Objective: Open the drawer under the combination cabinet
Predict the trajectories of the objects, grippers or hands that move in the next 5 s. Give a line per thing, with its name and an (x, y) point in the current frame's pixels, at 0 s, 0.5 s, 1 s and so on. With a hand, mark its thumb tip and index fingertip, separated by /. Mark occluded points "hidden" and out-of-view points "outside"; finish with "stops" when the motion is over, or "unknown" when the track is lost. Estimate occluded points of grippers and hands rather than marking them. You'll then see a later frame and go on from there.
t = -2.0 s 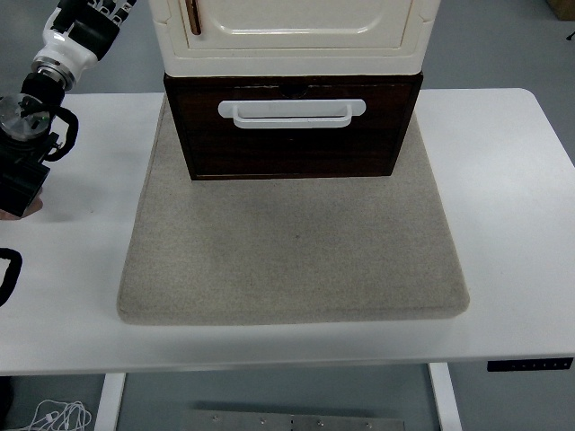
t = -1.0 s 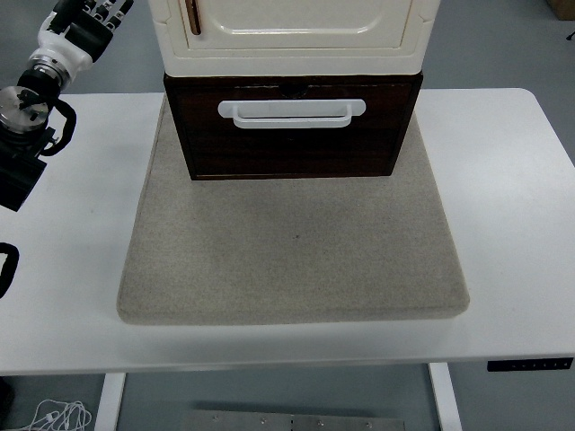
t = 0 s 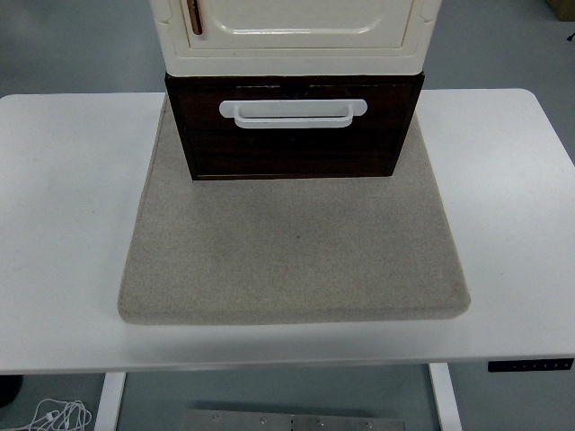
black and white robot hand: outside outside (311, 138)/(393, 47) (283, 161)/(355, 84) (264, 175)/(323, 110) (279, 170)/(331, 105) (287, 169)/(331, 104) (280, 170)/(322, 105) (276, 168)/(316, 105) (274, 172)/(314, 111) (279, 177)/(319, 117)

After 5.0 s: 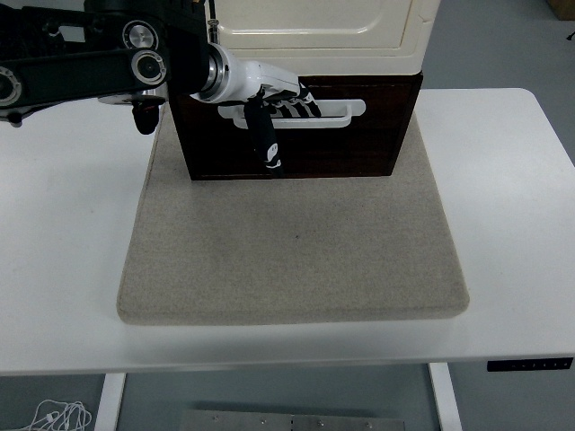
dark wooden drawer with white handle: (293, 110) (293, 110) (295, 117) (295, 123) (295, 126) stops
black and white robot hand: (279, 177)/(319, 117) (279, 177)/(321, 118) (274, 188)/(322, 132) (268, 197)/(321, 145) (267, 200)/(326, 151) (266, 200)/(332, 152) (348, 135)/(432, 56) outside outside outside outside

